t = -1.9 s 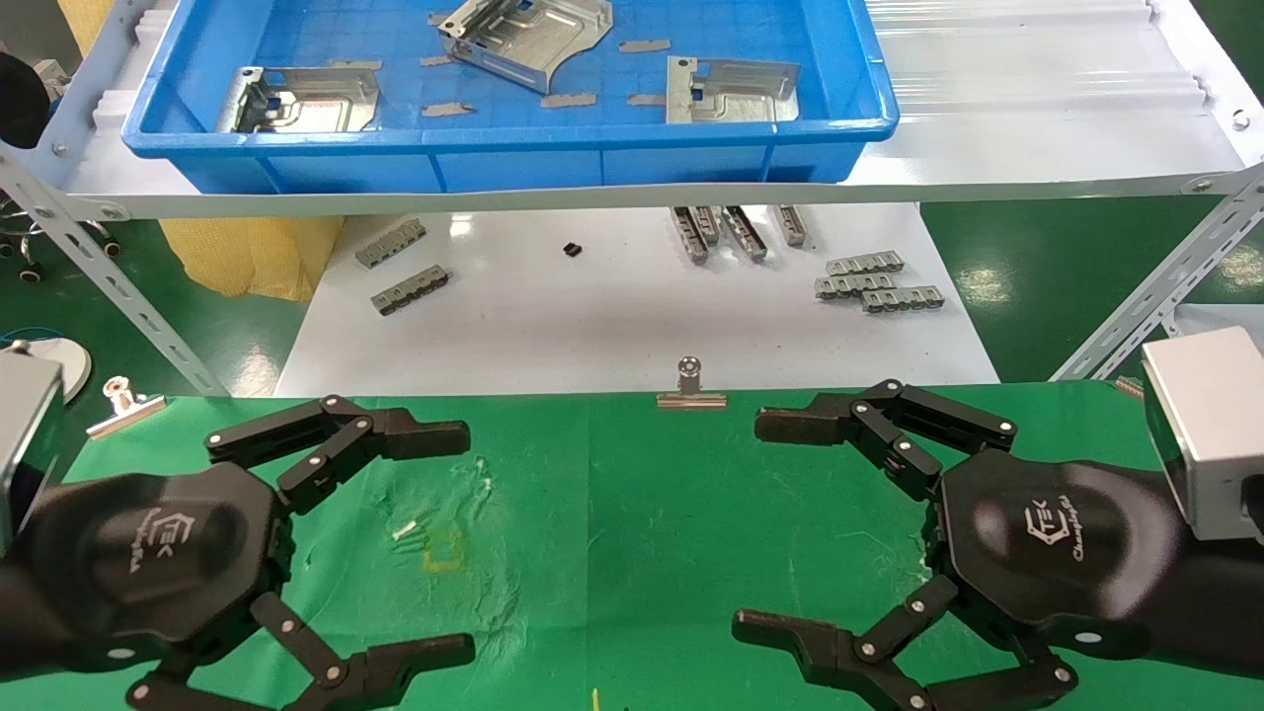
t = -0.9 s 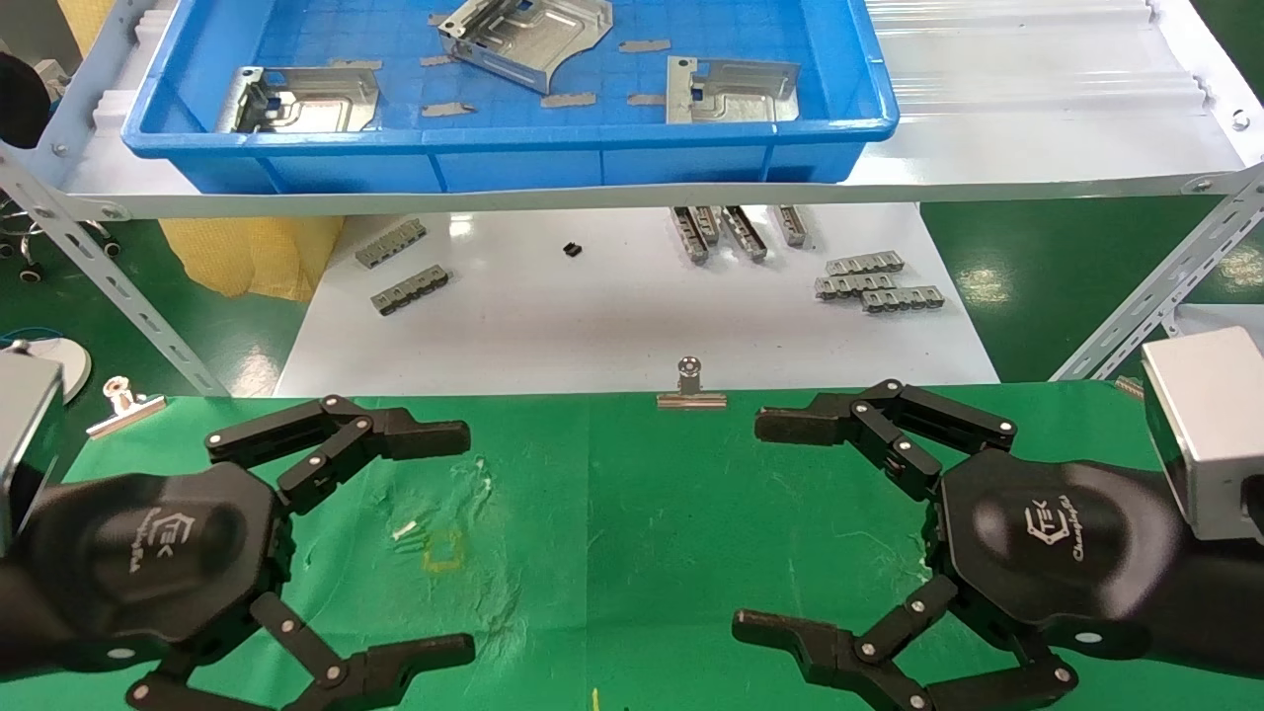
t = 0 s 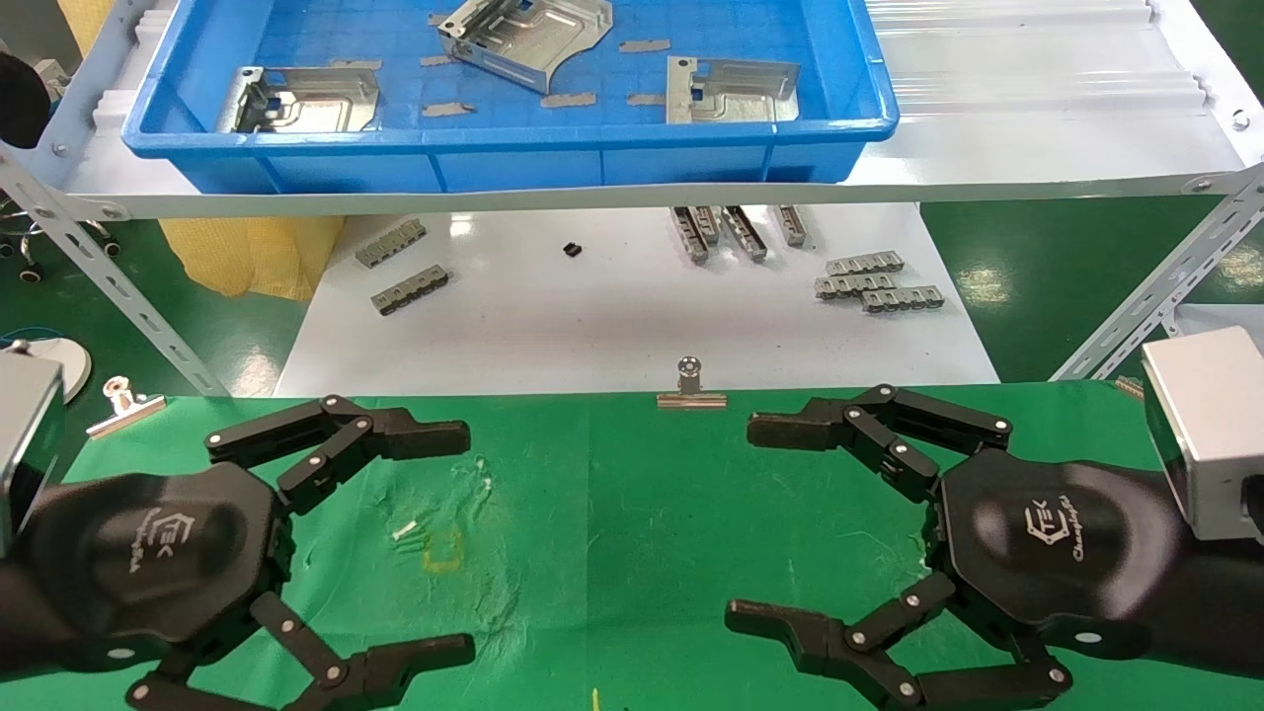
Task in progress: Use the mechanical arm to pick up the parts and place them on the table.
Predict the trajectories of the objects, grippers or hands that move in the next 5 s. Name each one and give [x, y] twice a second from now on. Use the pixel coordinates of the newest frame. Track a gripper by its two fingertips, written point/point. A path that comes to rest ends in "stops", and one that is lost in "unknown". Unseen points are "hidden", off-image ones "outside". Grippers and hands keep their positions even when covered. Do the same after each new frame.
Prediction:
robot's left gripper: [468, 621]/[463, 447] [468, 621]/[463, 447] [468, 621]/[463, 447] [468, 621]/[463, 447] [472, 527]/[456, 367] [518, 108]/[462, 5] outside [529, 11]/outside [519, 11]/outside [507, 12]/outside outside
robot's right gripper: [743, 623]/[750, 431] [725, 588]/[732, 452] [713, 541]/[716, 488] [711, 520]/[712, 508] [711, 519]/[712, 509] [711, 526]/[713, 502] [716, 562]/[722, 471] [735, 608]/[742, 439] [746, 628]/[753, 427] stops

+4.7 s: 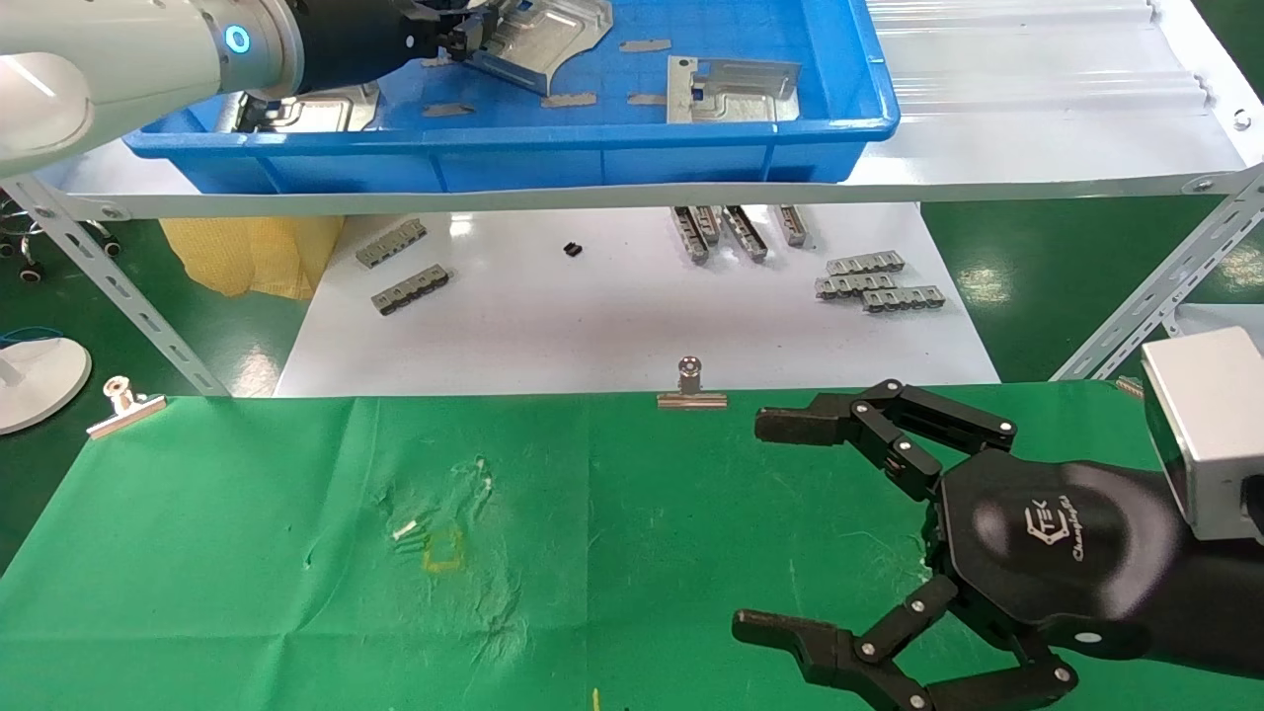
silver metal bracket: [527, 32] [488, 18] [448, 4] [336, 241] [363, 551] [409, 548] [423, 546] stops
robot's left gripper: outside outside outside [316, 182]/[309, 164] [363, 453]/[363, 437] [413, 497]/[413, 482] [422, 483]/[423, 465] [408, 475]/[405, 430] [413, 490]/[406, 411] [440, 488]/[424, 389] [458, 493]/[439, 381]

